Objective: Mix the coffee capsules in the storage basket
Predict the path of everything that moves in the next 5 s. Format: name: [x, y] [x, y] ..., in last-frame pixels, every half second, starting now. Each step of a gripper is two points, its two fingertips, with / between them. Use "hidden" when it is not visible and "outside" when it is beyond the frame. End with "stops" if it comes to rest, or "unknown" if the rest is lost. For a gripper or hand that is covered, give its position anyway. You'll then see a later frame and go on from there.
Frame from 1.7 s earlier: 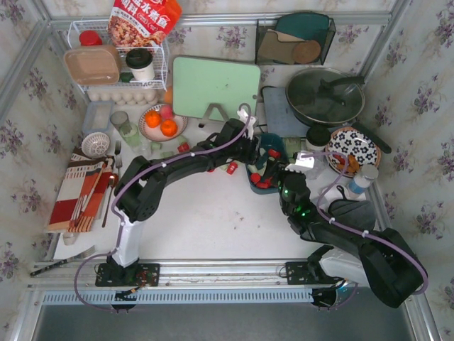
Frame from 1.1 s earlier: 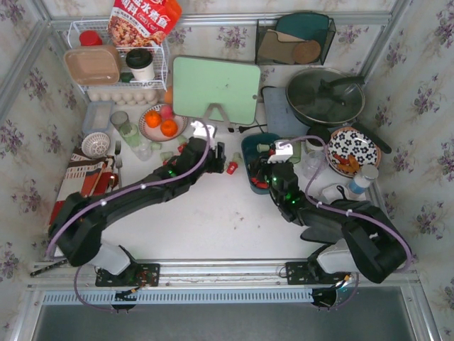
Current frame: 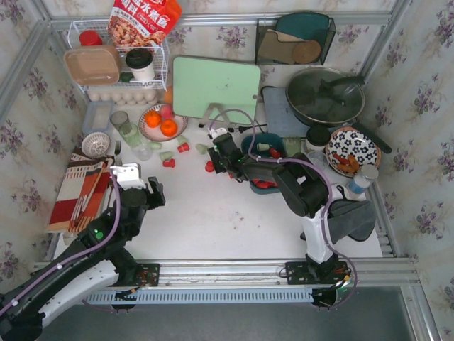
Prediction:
red coffee capsule: [210, 166] [210, 166] [210, 166] [210, 166] [210, 166] [210, 167] [209, 167] [208, 168] [230, 160] [257, 151] [258, 155]
robot's left gripper: [141, 186]/[161, 185] [139, 189]/[159, 187] [145, 190]/[165, 188] [149, 190]/[169, 188] [155, 188]/[174, 186] [187, 170]/[205, 171] [201, 159]/[216, 161] [207, 163]/[212, 163] [223, 153]/[227, 153] [254, 143]/[260, 145] [241, 144]/[254, 148]
robot's right gripper: [216, 165]/[225, 161] [219, 160]/[226, 156] [256, 161]/[265, 160] [269, 158]/[278, 160] [272, 160]/[285, 165] [266, 157]/[280, 160] stops

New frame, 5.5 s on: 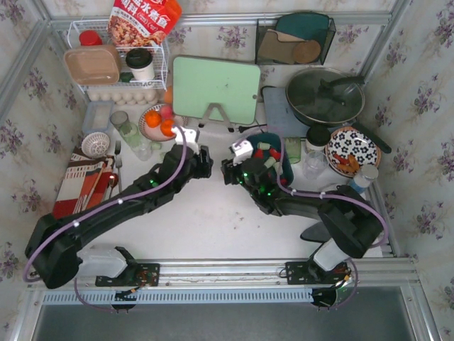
robot's left gripper: [198, 158]/[212, 161] [171, 175]/[186, 175] [159, 182]/[175, 181] [162, 183]/[178, 183] [162, 183]/[177, 183] [162, 184]/[177, 183] [169, 182]/[185, 182] [190, 173]/[205, 174] [220, 156]/[233, 157] [233, 151]/[245, 153] [228, 157]/[236, 158]
robot's right gripper: [222, 167]/[235, 160] [219, 173]/[233, 165] [223, 174]/[237, 166] [228, 172]/[243, 165] [231, 174]/[245, 167] [233, 172]/[244, 168] [265, 159]/[277, 160] [267, 160]/[284, 166] [269, 160]/[286, 165] [268, 159]/[285, 164] [266, 158]/[283, 163]

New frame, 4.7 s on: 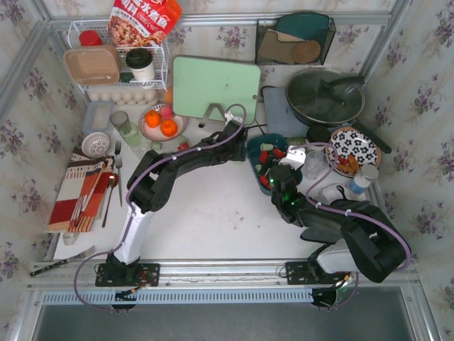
teal storage basket: [274, 164] [274, 164] [274, 164] [275, 164] [275, 164] [274, 164] [274, 164] [274, 163] [274, 163] [265, 162] [255, 161]
robot's left gripper: [232, 153]/[244, 155] [226, 158]/[232, 159] [247, 147]/[255, 149] [252, 143]/[265, 147] [223, 143]/[238, 146] [183, 158]/[199, 158] [155, 166]/[171, 163] [158, 167]/[173, 164] [165, 167]/[172, 165] [170, 173]/[179, 171] [184, 172]/[194, 172]
robot's right gripper: [267, 159]/[284, 164] [266, 158]/[283, 163] [270, 159]/[287, 165] [273, 159]/[290, 165] [270, 159]/[287, 164] [263, 158]/[280, 162] [259, 160]/[276, 163] [257, 160]/[274, 163] [244, 162]/[260, 162] [230, 165]/[245, 163] [221, 148]/[236, 146]

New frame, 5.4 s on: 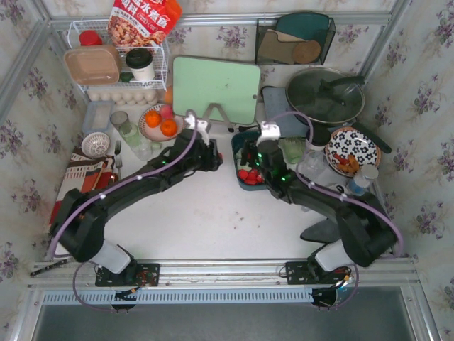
red coffee capsule: [219, 156] [232, 165] [245, 173] stops
green coffee capsule: hidden hidden [201, 148] hidden hidden hidden hidden [247, 166] [247, 166] [247, 166] hidden
robot's left gripper: [212, 158]/[222, 160] [249, 160]/[258, 163] [234, 157]/[252, 163] [174, 165]/[196, 168] [131, 188]/[155, 189] [124, 194]/[148, 196] [123, 196]/[146, 198] [129, 196]/[155, 198] [136, 190]/[164, 190] [146, 176]/[170, 174] [159, 157]/[176, 157]
robot's right gripper: [242, 150]/[260, 149] [275, 153]/[293, 157] [265, 152]/[282, 154] [228, 153]/[242, 149] [204, 147]/[214, 142] [196, 150]/[205, 145] [202, 150]/[209, 146] [244, 150]/[253, 148] [253, 161]/[263, 160] [249, 165]/[262, 164] [246, 165]/[259, 163]

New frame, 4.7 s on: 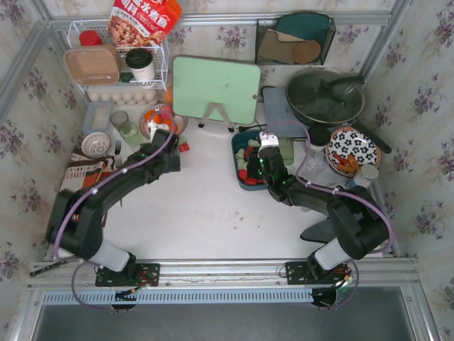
green coffee capsule: hidden hidden hidden hidden hidden [214, 191] [216, 190] [219, 188] hidden hidden [257, 170]
robot's left gripper: [153, 166]/[173, 165] [159, 154]/[176, 153] [158, 157]/[171, 157] [161, 161]/[172, 160] [179, 169]/[190, 171] [208, 182]/[214, 192] [219, 184]/[223, 195] [223, 184]/[227, 196] [219, 171]/[230, 196] [203, 161]/[222, 180] [176, 163]/[201, 168]
robot's right gripper: [247, 165]/[261, 163] [245, 166]/[258, 164] [243, 166]/[256, 164] [243, 167]/[256, 165] [242, 165]/[255, 163] [230, 162]/[242, 158] [224, 179]/[234, 173] [219, 193]/[227, 187] [226, 186]/[231, 183] [263, 174]/[270, 173] [262, 173]/[277, 172]

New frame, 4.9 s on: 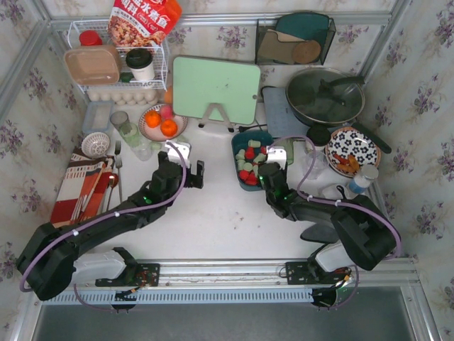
red coffee capsule: hidden hidden hidden hidden hidden [201, 164] [231, 181] [239, 175] [241, 173] [246, 166] hidden
robot's left gripper: [179, 161]/[203, 168] [170, 156]/[192, 155] [174, 151]/[193, 149] [175, 153]/[188, 150] [178, 150]/[187, 148] [197, 165]/[206, 167] [232, 176]/[235, 186] [239, 175]/[242, 185] [239, 175]/[242, 185] [231, 164]/[240, 188] [192, 150]/[213, 167]
robot's right gripper: [264, 173]/[276, 172] [262, 170]/[278, 170] [258, 169]/[274, 169] [254, 171]/[269, 169] [252, 171]/[267, 169] [247, 172]/[262, 169] [235, 180]/[248, 175] [232, 182]/[242, 178] [235, 180]/[240, 178] [245, 165]/[252, 164] [253, 140]/[259, 140]

